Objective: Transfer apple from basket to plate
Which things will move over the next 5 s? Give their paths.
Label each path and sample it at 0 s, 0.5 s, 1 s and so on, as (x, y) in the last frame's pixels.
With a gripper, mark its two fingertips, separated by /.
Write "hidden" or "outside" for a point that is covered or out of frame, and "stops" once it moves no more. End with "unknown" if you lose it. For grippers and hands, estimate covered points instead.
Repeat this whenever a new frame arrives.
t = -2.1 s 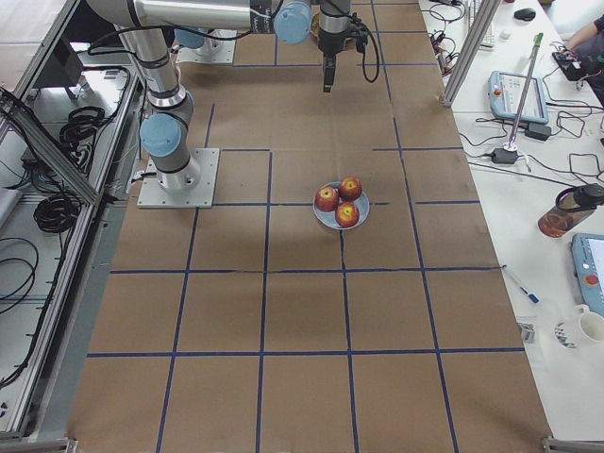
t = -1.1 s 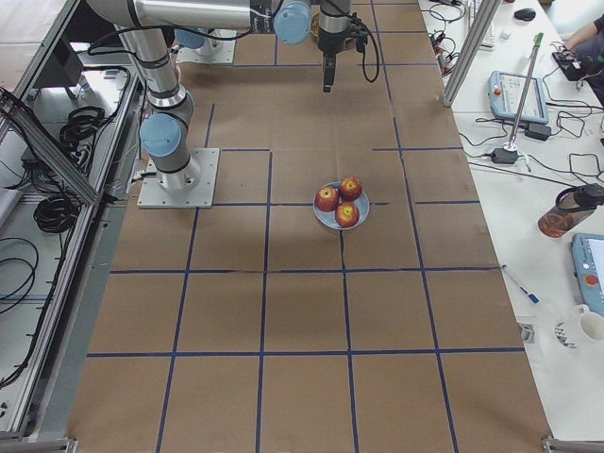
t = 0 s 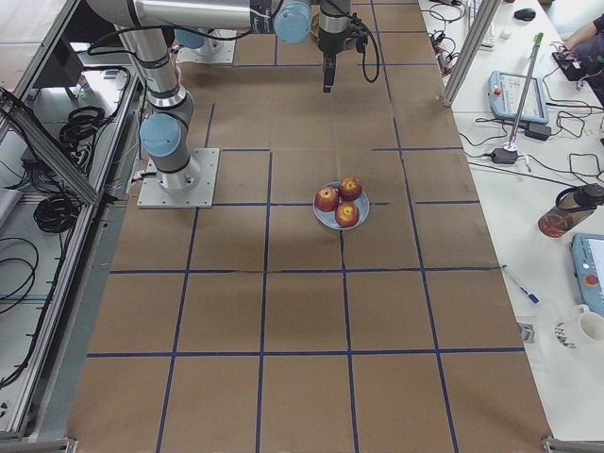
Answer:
robot's left gripper: outside outside outside outside/(320, 2) (336, 3)/(327, 12) (341, 16)/(330, 24) (342, 22)/(331, 29) (340, 26)/(329, 33) (338, 30)/(329, 35) (341, 26)/(335, 31) (349, 26)/(345, 32)

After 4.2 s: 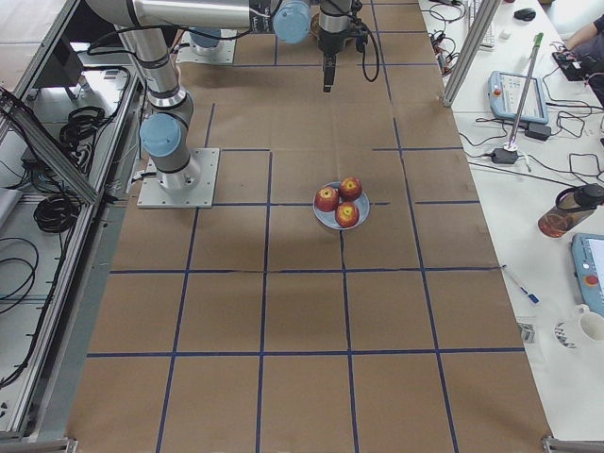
red-yellow apple: hidden hidden hidden (340, 63) (336, 84) (335, 92) (336, 97) stops
robot's left gripper: (338, 30)/(330, 35) (345, 23)/(339, 28) (350, 33)/(346, 40) (343, 64)/(340, 71) (338, 85)/(335, 92) (338, 94)/(334, 101) (339, 92)/(335, 103) (343, 82)/(338, 95) (342, 31)/(338, 43) outside outside
robot's right gripper: (327, 72)/(327, 91) (327, 72)/(327, 91) (327, 72)/(327, 91) (327, 72)/(327, 91) (327, 73)/(327, 92) (327, 73)/(327, 92) (328, 73)/(327, 92) (329, 72)/(329, 91) (330, 72)/(329, 91) (334, 69)/(333, 87) (334, 62)/(334, 78)

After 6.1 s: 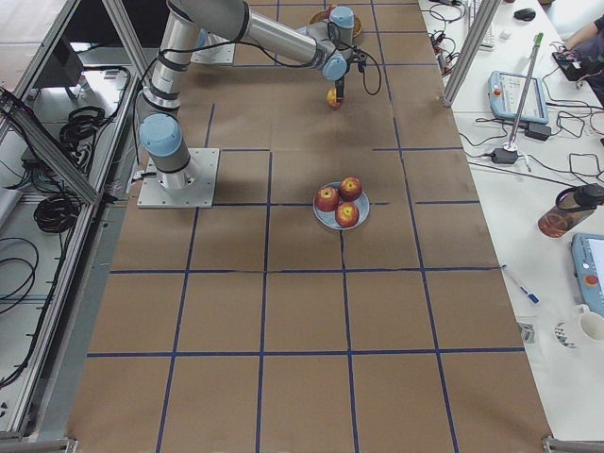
red-yellow apple: (336, 97) (339, 95) (345, 102) (356, 130) (353, 160) (342, 192) stops
robot's right gripper: (338, 87)/(339, 102) (336, 95)/(336, 107) (347, 90)/(347, 99) (359, 117)/(361, 128) (348, 174)/(353, 187) (338, 189)/(343, 202) (338, 188)/(343, 201) (338, 187)/(344, 201) (350, 174)/(360, 196) (359, 132)/(369, 153) (342, 87)/(346, 108)

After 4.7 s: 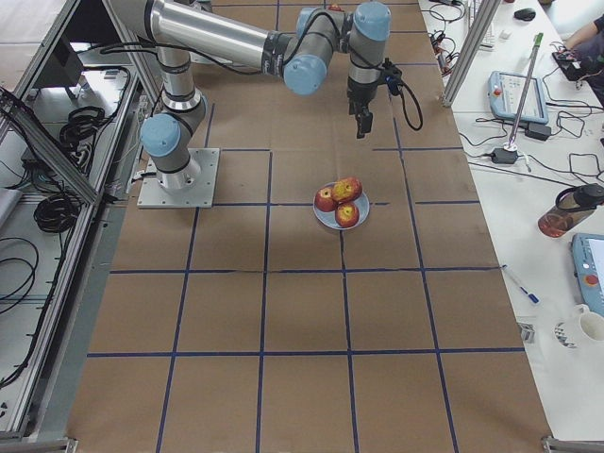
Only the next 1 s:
robot's right gripper: (350, 108)/(357, 130) (336, 75)/(339, 94) (324, 70)/(327, 89)

